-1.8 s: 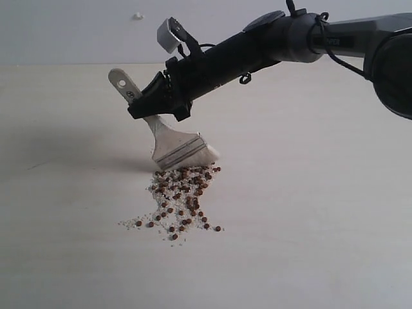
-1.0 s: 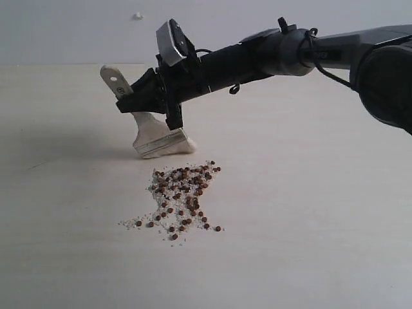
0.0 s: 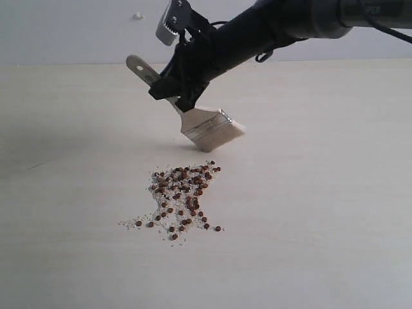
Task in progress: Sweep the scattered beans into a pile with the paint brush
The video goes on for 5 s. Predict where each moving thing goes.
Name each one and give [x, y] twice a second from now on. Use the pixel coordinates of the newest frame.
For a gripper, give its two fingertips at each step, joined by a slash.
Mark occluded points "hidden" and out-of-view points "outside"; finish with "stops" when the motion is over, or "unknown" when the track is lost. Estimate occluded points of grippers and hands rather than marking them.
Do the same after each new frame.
wooden paint brush: [194, 115] [201, 116] [207, 117] [210, 109] [132, 146] [101, 184] [139, 186] [146, 193] [150, 201] [170, 209] [171, 188]
robot's right gripper: [153, 94]/[155, 89] [164, 104]/[167, 100] [166, 84]/[170, 80] [219, 37]/[225, 32] [62, 72]/[72, 69] [70, 141]/[78, 139] [121, 131]/[128, 130] [139, 106]/[146, 105] [68, 150]/[74, 143] [132, 171]/[135, 168] [137, 140]/[140, 138]

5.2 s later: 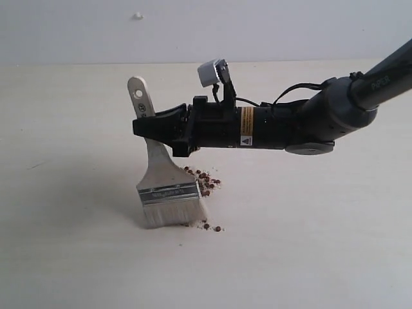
wooden paint brush: [165, 171] [164, 167] [180, 184] [196, 201] [192, 186] [178, 166] [151, 172] [138, 176] [145, 171] [147, 178] [149, 185]
robot's right gripper: [132, 125]/[135, 122] [120, 123]/[122, 120] [141, 190]/[141, 185] [155, 170]/[156, 166] [152, 154]/[153, 149] [142, 129]/[143, 125] [98, 128]/[100, 124] [103, 129]/[107, 126] [116, 123]/[120, 121] [116, 110]/[121, 109] [117, 142]/[121, 140]

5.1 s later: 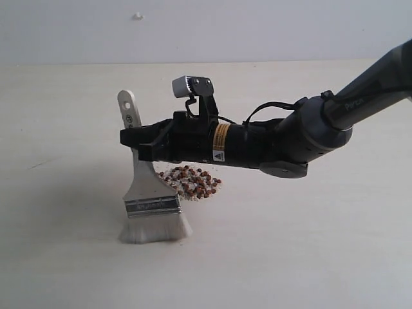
wooden paint brush: [149, 187] [158, 166] [162, 152] [144, 108] [283, 111] [312, 171] [306, 194] [312, 199] stops
robot's right gripper: [120, 136]/[125, 135] [135, 117]/[140, 115] [139, 104]/[144, 102] [110, 52]/[116, 50] [254, 59]/[260, 58] [281, 124]/[286, 126] [281, 149]/[286, 152] [285, 147]/[302, 154] [341, 100]/[343, 101] [368, 77]/[368, 77] [369, 74]/[369, 74]

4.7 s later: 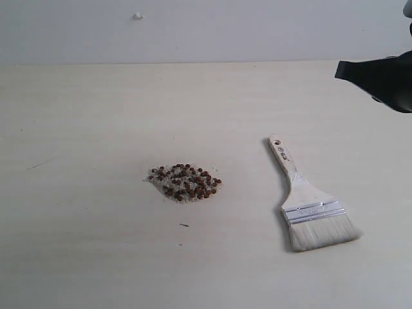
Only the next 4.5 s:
robot's right gripper: [369, 76]/[369, 76] [411, 58]/[411, 58] outside outside outside stops

